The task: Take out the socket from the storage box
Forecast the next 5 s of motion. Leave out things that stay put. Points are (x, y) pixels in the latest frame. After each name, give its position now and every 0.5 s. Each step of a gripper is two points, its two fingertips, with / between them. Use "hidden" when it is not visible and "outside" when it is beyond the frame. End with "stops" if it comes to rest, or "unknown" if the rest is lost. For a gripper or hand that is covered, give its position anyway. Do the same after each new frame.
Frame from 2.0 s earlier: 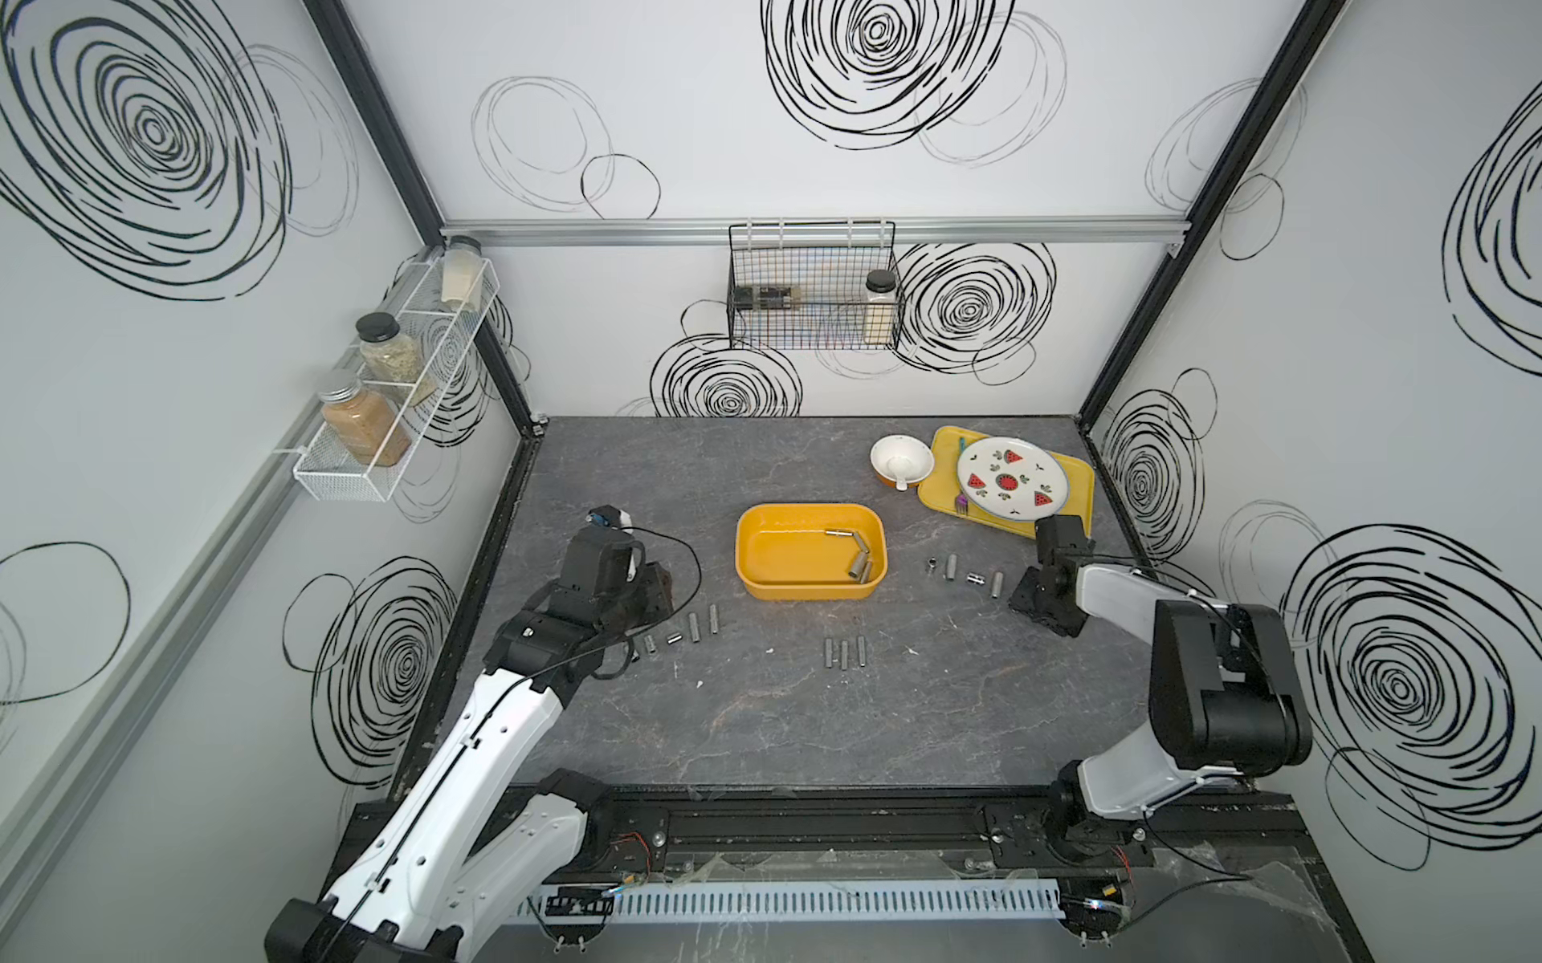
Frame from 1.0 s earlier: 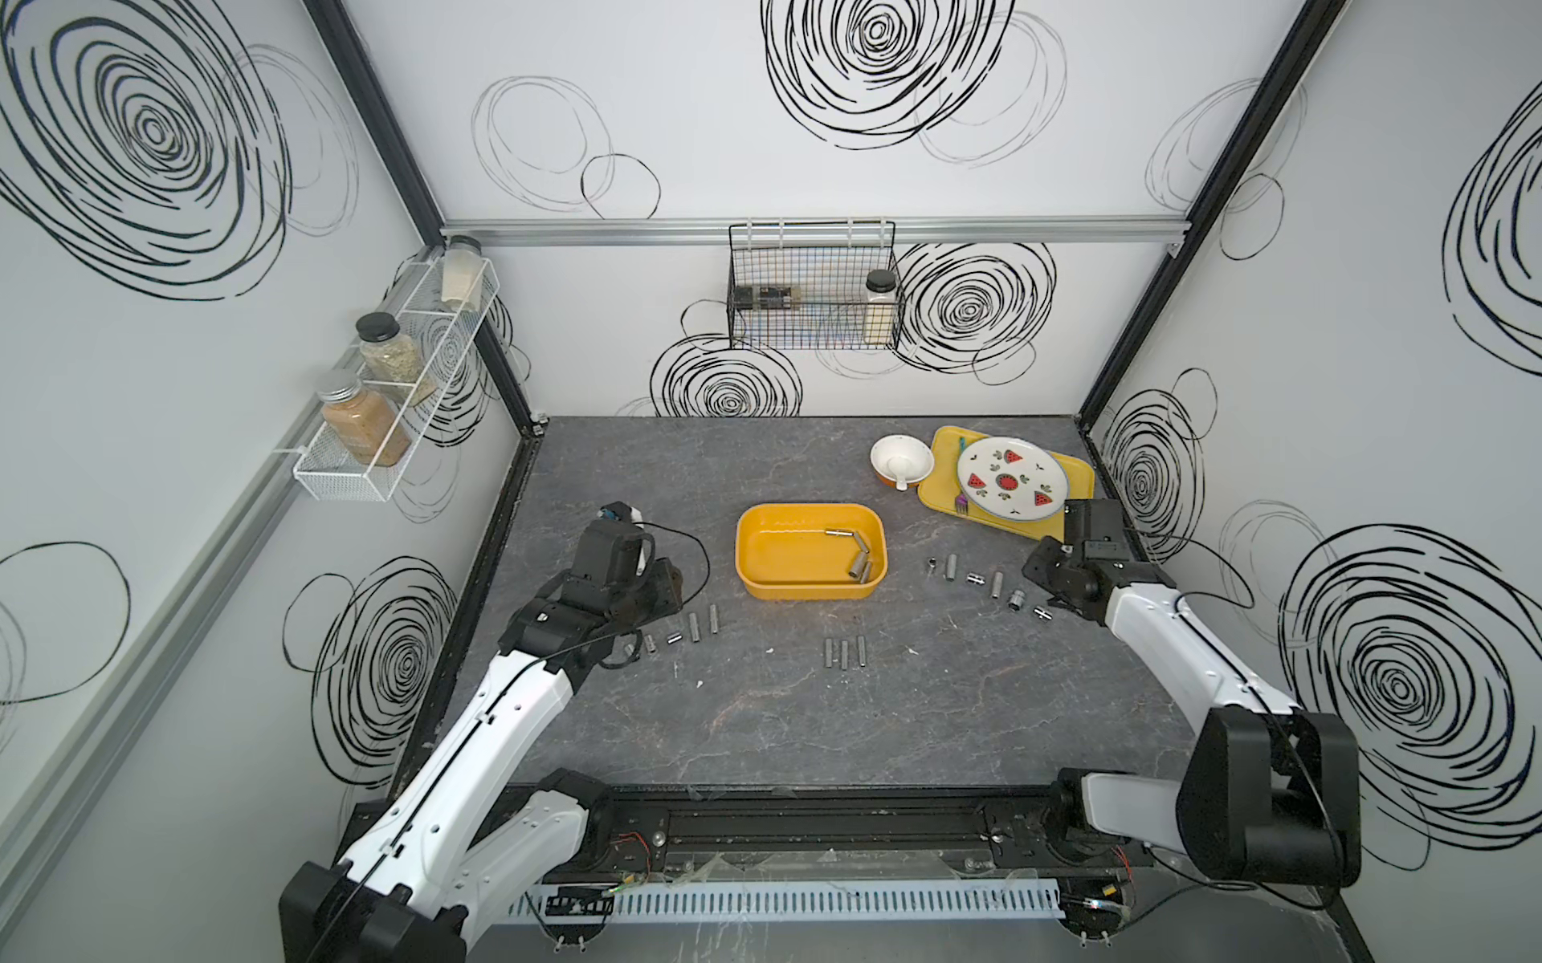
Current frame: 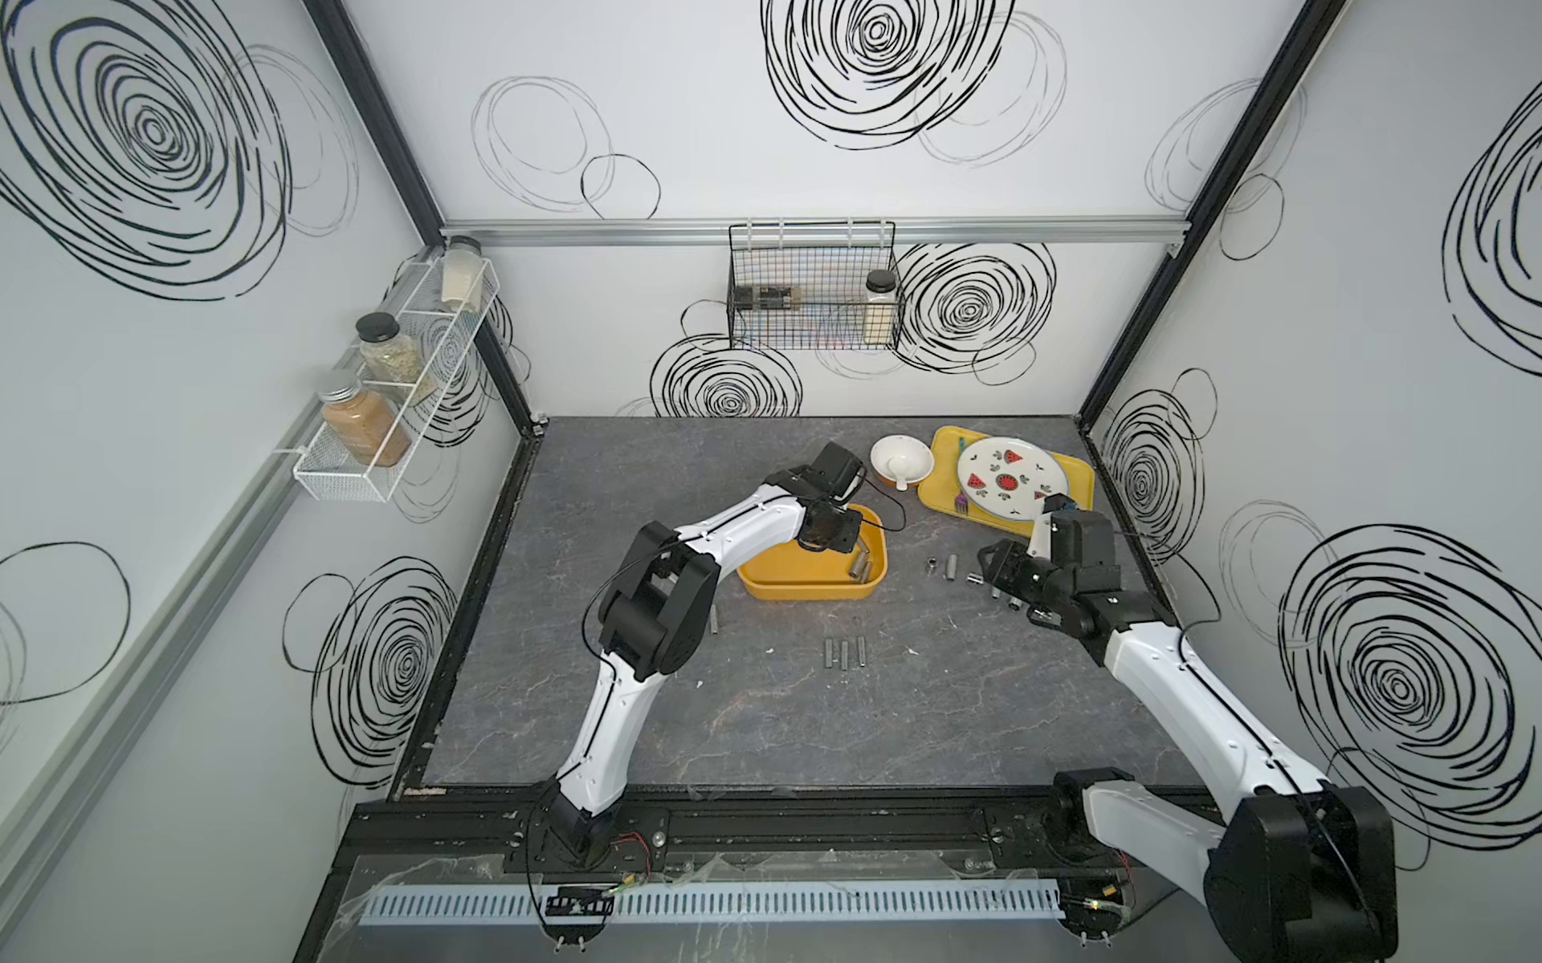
robot's left gripper: (833, 531)/(852, 537) (833, 522)/(849, 533) (840, 521)/(852, 533) (839, 524)/(849, 532) (822, 538)/(830, 541) (824, 515)/(833, 516) (792, 585)/(802, 586) (810, 656)/(819, 657) stops

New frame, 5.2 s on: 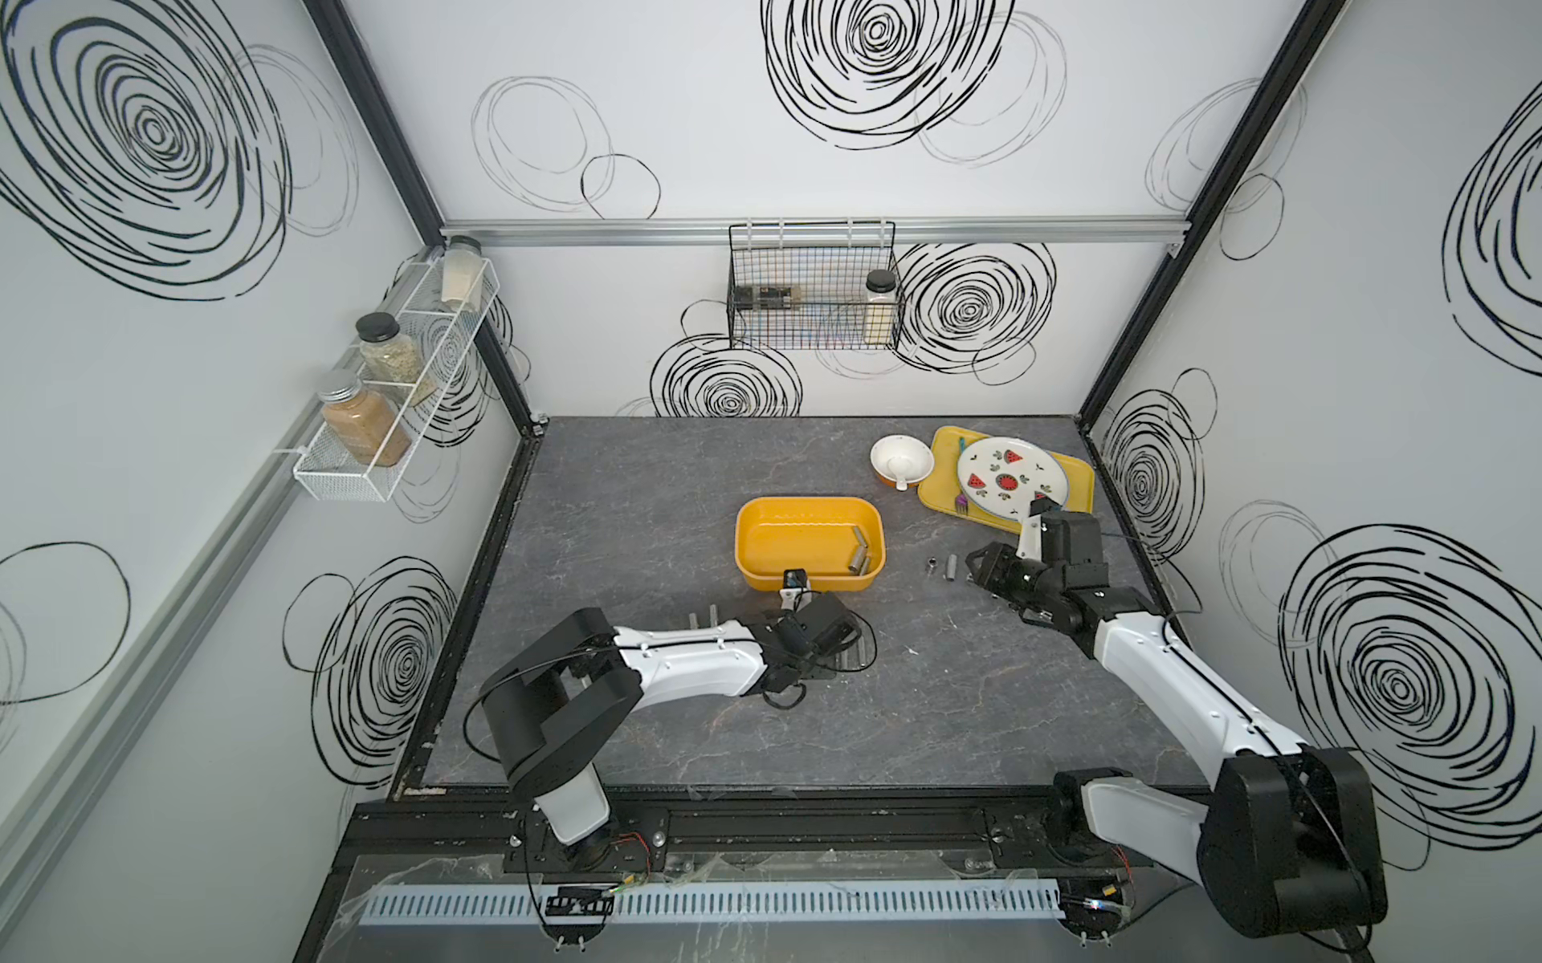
robot's left gripper: (800, 648)/(820, 648) (768, 608)/(792, 606) (702, 595)/(729, 594) (681, 598)/(712, 598) (677, 595)/(710, 594) (677, 596)/(709, 595) (676, 595)/(707, 593) (669, 592)/(701, 589) stops
robot's right gripper: (966, 559)/(984, 568) (950, 555)/(966, 562) (844, 513)/(860, 513) (840, 512)/(857, 511) (853, 534)/(869, 532) (850, 538)/(856, 538) (847, 514)/(852, 514) (868, 531)/(873, 532) (886, 625)/(892, 625) (874, 636)/(880, 637) (874, 638)/(881, 639)

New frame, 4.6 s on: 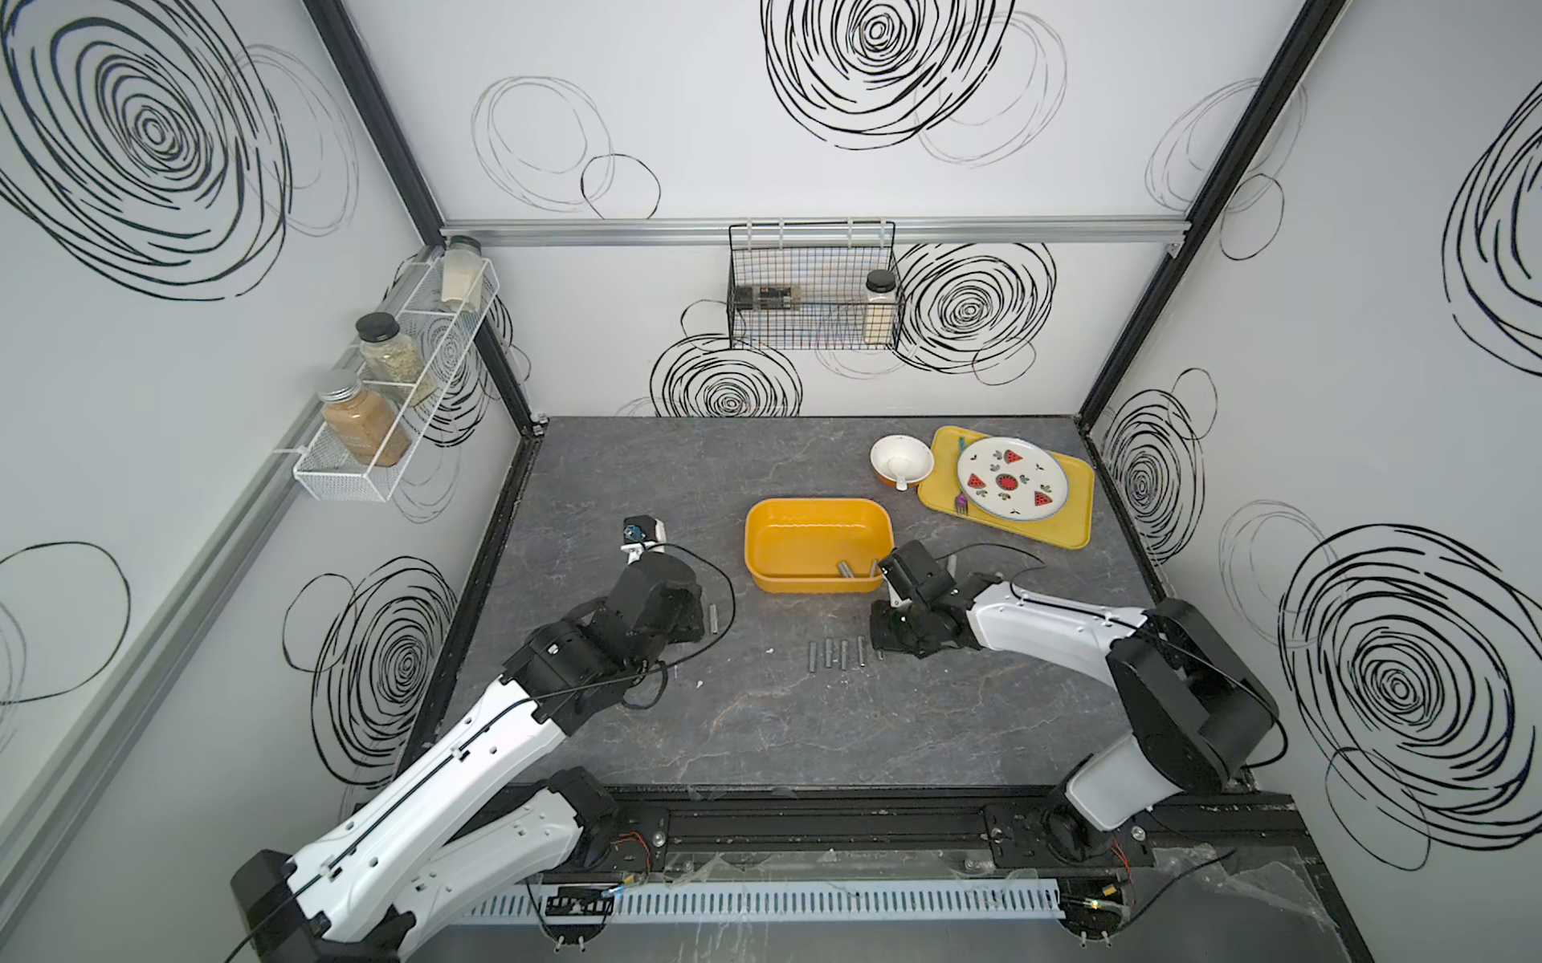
robot's right gripper: (874, 637)/(879, 637) (873, 638)/(882, 639) (872, 637)/(883, 638) (875, 623)/(892, 625) (869, 548)/(893, 549) (884, 543)/(905, 544) (887, 546)/(890, 547) (878, 543)/(881, 543) (877, 550)/(880, 550) stops

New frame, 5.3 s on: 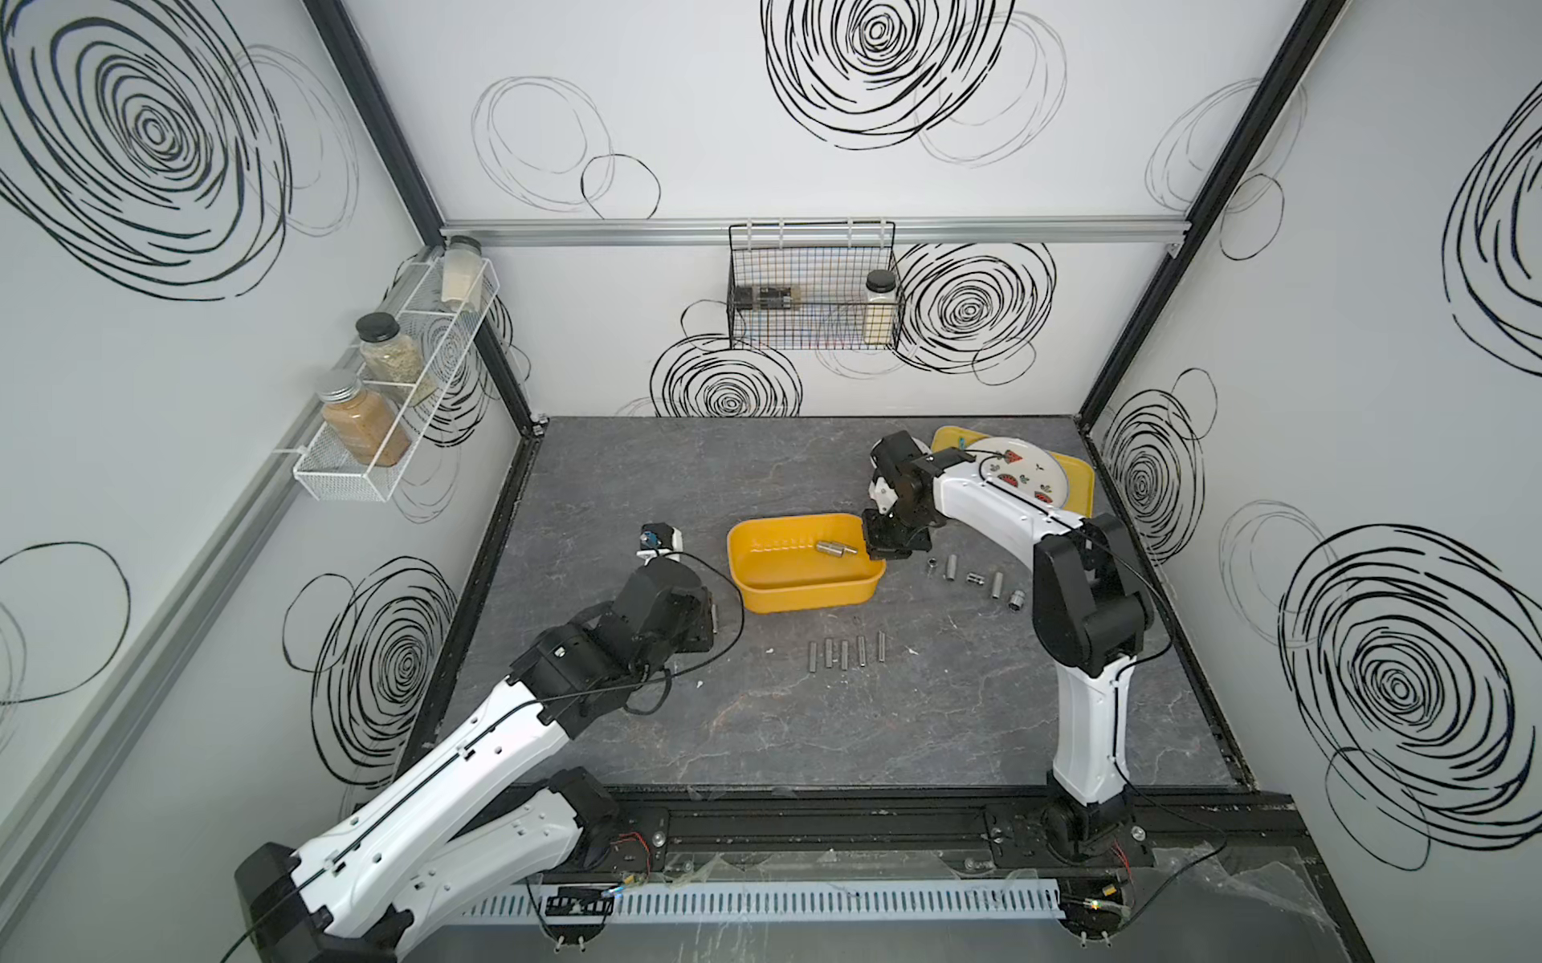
robot's left gripper: (679, 599)/(710, 597) (680, 599)/(711, 598) (680, 600)/(712, 599) (683, 601)/(714, 600) (683, 601)/(714, 600) (682, 601)/(713, 600) (682, 601)/(713, 600) (683, 602)/(714, 601) (676, 599)/(706, 597) (611, 581)/(643, 571) (589, 581)/(623, 567)
robot's right gripper: (872, 558)/(875, 558) (871, 571)/(879, 571) (872, 555)/(891, 556) (838, 533)/(857, 529) (824, 546)/(842, 539) (821, 548)/(834, 543) (818, 551)/(831, 546) (813, 558)/(825, 553) (798, 540)/(809, 538) (711, 613)/(722, 609) (702, 653)/(713, 648)

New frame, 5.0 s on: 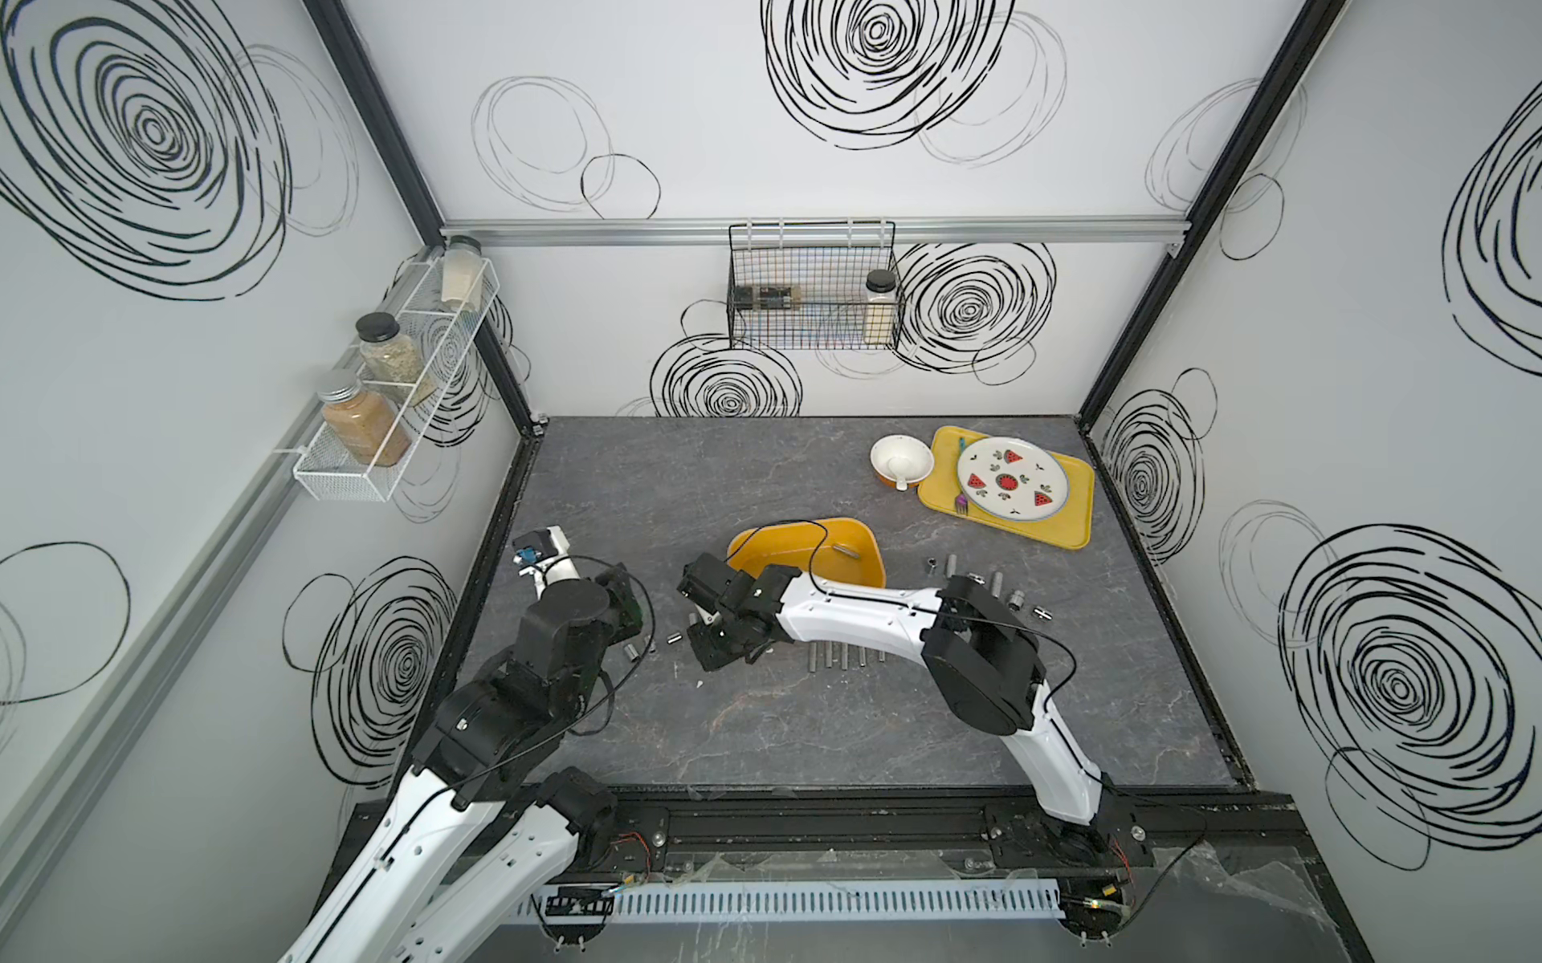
robot's left gripper: (589, 581)/(623, 567) (591, 581)/(625, 567) (594, 581)/(628, 567) (598, 581)/(632, 568) (599, 580)/(633, 568) (601, 580)/(634, 567) (624, 578)/(657, 568) (753, 534)/(782, 533) (851, 519)/(874, 525) (853, 533)/(879, 535) (858, 545)/(890, 545)
robot's right gripper: (702, 653)/(713, 648) (711, 627)/(722, 622) (719, 611)/(731, 607) (726, 604)/(737, 600) (723, 609)/(737, 604) (719, 610)/(736, 604) (742, 564)/(761, 558) (914, 574)/(934, 575) (933, 584)/(953, 586) (932, 589)/(952, 590) (926, 597)/(945, 598)

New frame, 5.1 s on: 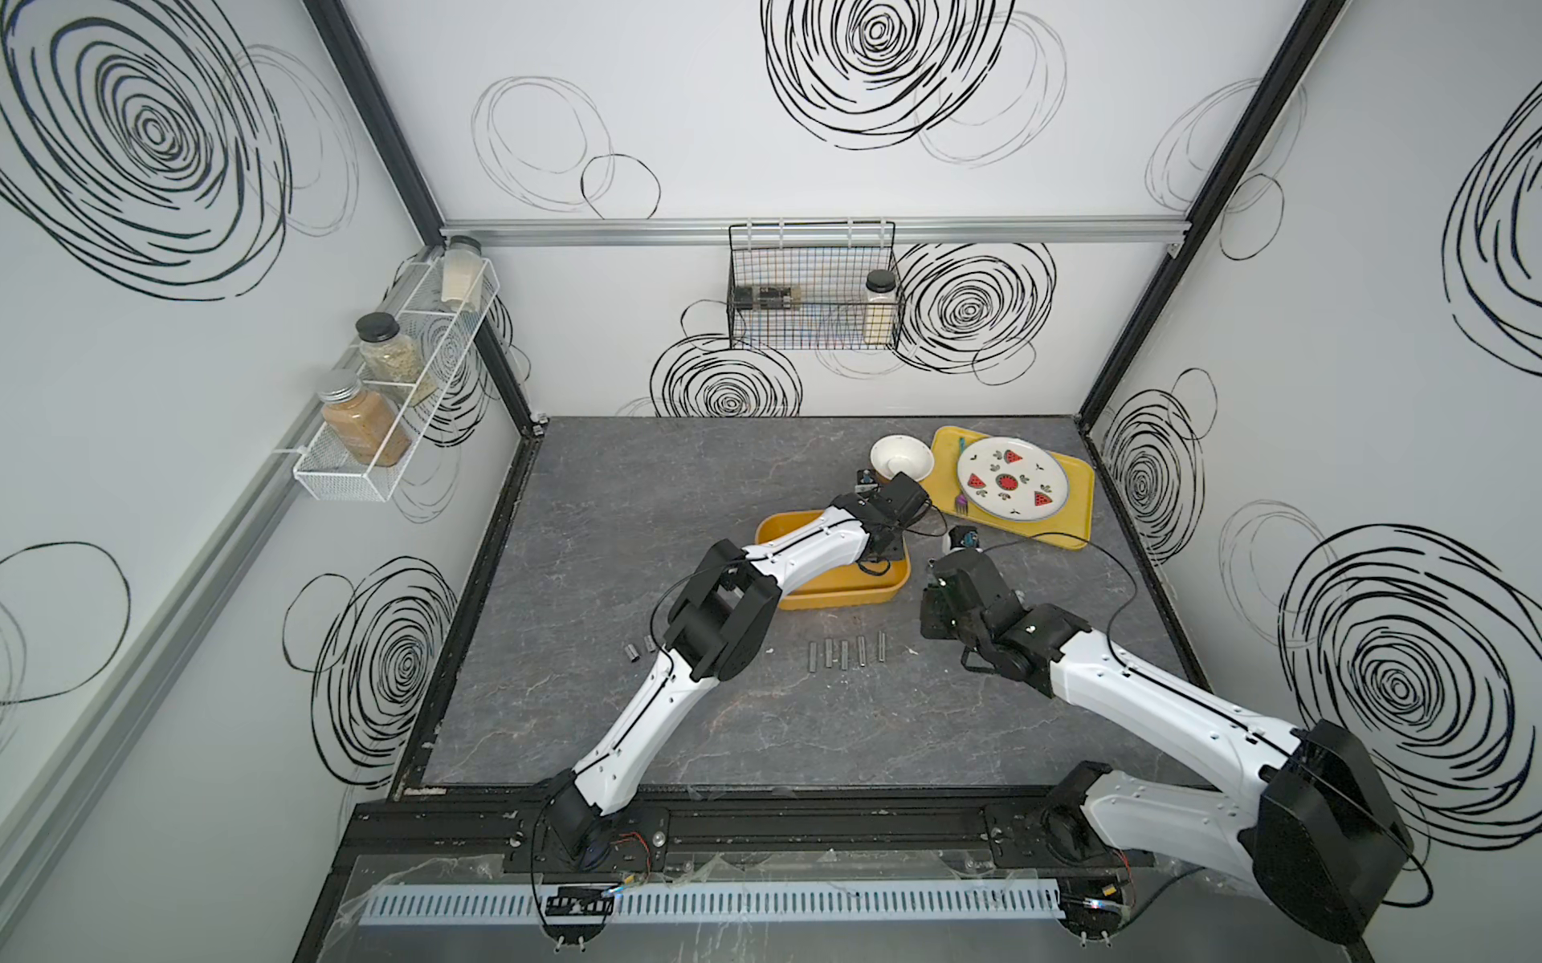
robot's left gripper: (857, 544)/(889, 543) (851, 536)/(876, 533) (828, 536)/(853, 531) (812, 535)/(836, 529) (796, 536)/(824, 528) (794, 537)/(821, 530) (793, 548)/(824, 544) (792, 534)/(822, 539) (793, 527)/(821, 537) (800, 526)/(827, 538) (809, 523)/(833, 536)
robot's right gripper: (925, 598)/(944, 598) (919, 603)/(938, 603) (913, 605)/(931, 605) (906, 610)/(924, 610) (903, 612)/(920, 612) stops

